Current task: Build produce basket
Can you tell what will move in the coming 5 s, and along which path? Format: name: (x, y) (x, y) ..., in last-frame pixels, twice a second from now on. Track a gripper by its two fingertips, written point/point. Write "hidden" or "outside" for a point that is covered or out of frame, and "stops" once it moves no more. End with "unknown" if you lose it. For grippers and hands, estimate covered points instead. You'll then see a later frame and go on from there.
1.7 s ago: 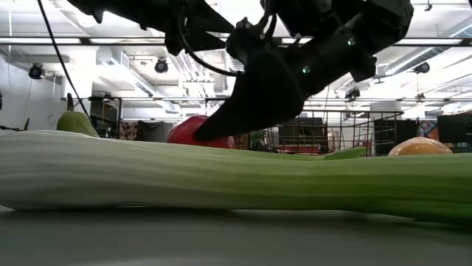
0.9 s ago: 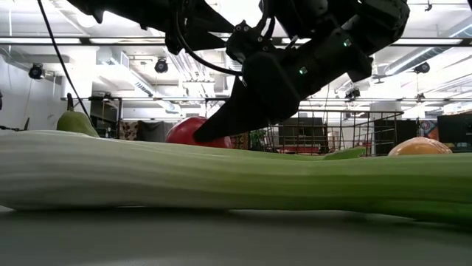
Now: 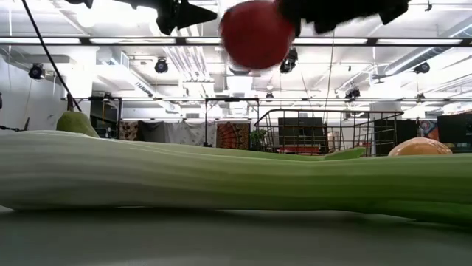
red apple: (257, 34) hidden (282, 78) (291, 119) (289, 136) (285, 151) stops
robot's right gripper: (277, 5)/(254, 17) outside (274, 60)/(281, 59) (283, 115)/(294, 110) (279, 129)/(292, 124) (276, 130)/(292, 123) (273, 111)/(279, 113) (285, 135)/(285, 135) (283, 133)/(283, 133) (283, 135)/(283, 135) (288, 140)/(288, 140)

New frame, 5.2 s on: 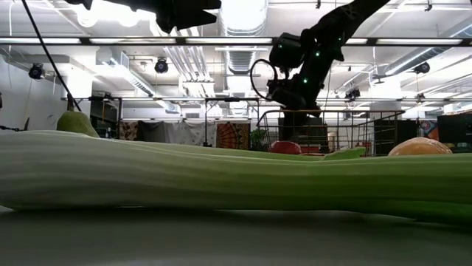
robot's left gripper: (215, 17)/(219, 5) (215, 17)/(219, 3) (183, 61)/(189, 59) (150, 109)/(151, 114) (138, 137)/(135, 143) (136, 145)/(132, 154) (134, 156)/(129, 165) (133, 159)/(129, 167) (135, 162)/(134, 165) (149, 144)/(149, 145) (200, 72)/(201, 71)
robot's right gripper: (284, 138)/(284, 138) (282, 117)/(282, 117) (294, 58)/(294, 58) (303, 38)/(303, 38) (305, 51)/(305, 51) (307, 57)/(307, 57) (307, 57)/(307, 57) (307, 57)/(307, 57) (309, 51)/(309, 51) (309, 47)/(309, 47) (298, 57)/(298, 57)

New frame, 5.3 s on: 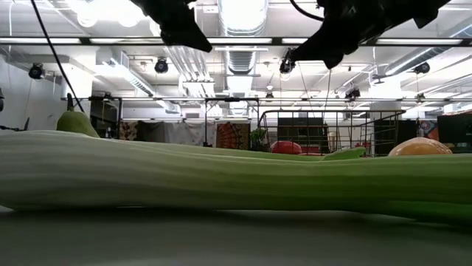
red chili pepper: hidden hidden hidden hidden (231, 120) (238, 61) (248, 20) (258, 14) (264, 28) (298, 67) (340, 116)
robot's left gripper: (209, 50)/(209, 50) (218, 116)/(220, 117) (218, 159)/(224, 166) (216, 167)/(218, 171) (210, 118)/(213, 120) (229, 60)/(232, 59) (242, 21)/(244, 16) (258, 29)/(260, 23) (257, 35)/(262, 20) (253, 48)/(259, 35) (253, 48)/(259, 35)
robot's right gripper: (292, 55)/(292, 55) (294, 53)/(292, 61) (300, 60)/(298, 75) (301, 63)/(299, 76) (296, 58)/(294, 71) (294, 48)/(293, 59) (277, 5)/(277, 19) outside/(262, 2) (262, 2)/(262, 4) (293, 68)/(295, 69) (335, 119)/(338, 119)

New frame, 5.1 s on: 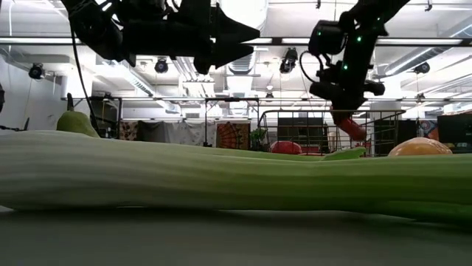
red chili pepper: (348, 126) (355, 137) hidden hidden hidden hidden hidden hidden hidden hidden hidden
green pear: (80, 146) (80, 146) (80, 146) (80, 146) (80, 146) (80, 146) (80, 146) (78, 146) (77, 139) (115, 105) (174, 85)
robot's left gripper: (253, 48)/(259, 35) (253, 48)/(259, 35) (253, 48)/(259, 35) (254, 52)/(259, 36) (252, 74)/(256, 57) (160, 95)/(164, 85) (81, 114)/(85, 112) (63, 128)/(64, 131) (64, 128)/(64, 129) (106, 81)/(106, 77) (181, 12)/(183, 3)
robot's right gripper: (337, 122)/(339, 122) (342, 135)/(347, 134) (340, 130)/(350, 128) (327, 98)/(335, 99) (309, 65)/(313, 69) (301, 59)/(304, 64) (302, 60)/(304, 65) (303, 63)/(305, 68) (307, 72)/(309, 76) (319, 67)/(316, 70) (344, 62)/(338, 66)

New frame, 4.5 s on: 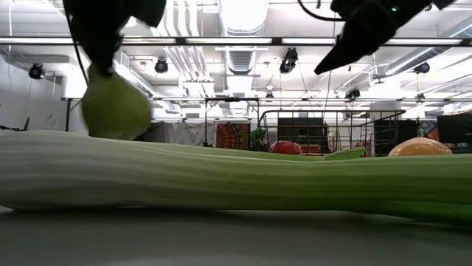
green pear: (115, 105) (174, 85) (233, 65) (291, 44) (294, 95) (293, 126) (286, 138) stops
robot's left gripper: (106, 81)/(106, 77) (181, 12)/(183, 3) (241, 12)/(243, 5) (271, 40)/(274, 35) (278, 89)/(280, 88) (274, 116)/(276, 115) (274, 121)/(277, 121) (281, 117)/(285, 117) (292, 97)/(296, 96) (304, 54)/(307, 51) (270, 21)/(269, 14)
robot's right gripper: (319, 67)/(316, 70) (344, 62)/(338, 66) (360, 43)/(351, 51) (361, 44)/(351, 51) (362, 47)/(352, 53) (362, 47)/(352, 54) (362, 47)/(352, 54) (362, 47)/(352, 54) (362, 47)/(352, 54) (360, 52)/(351, 59) (332, 55)/(327, 60)

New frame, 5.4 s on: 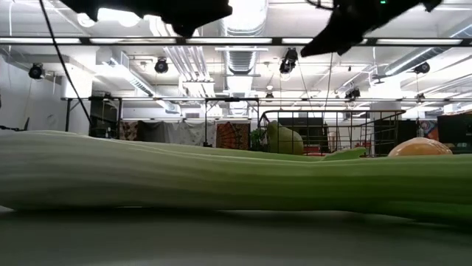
robot's left gripper: (232, 7)/outside (213, 1)/outside (208, 6)/(203, 1) stops
robot's right gripper: (301, 53)/(301, 53) (288, 94)/(288, 94) (288, 126)/(288, 126) (288, 117)/(288, 117) (291, 134)/(291, 134) (292, 134)/(292, 134) (293, 132)/(293, 132) (290, 137)/(290, 137) (295, 141)/(295, 141) (294, 139)/(294, 139) (296, 130)/(296, 130)

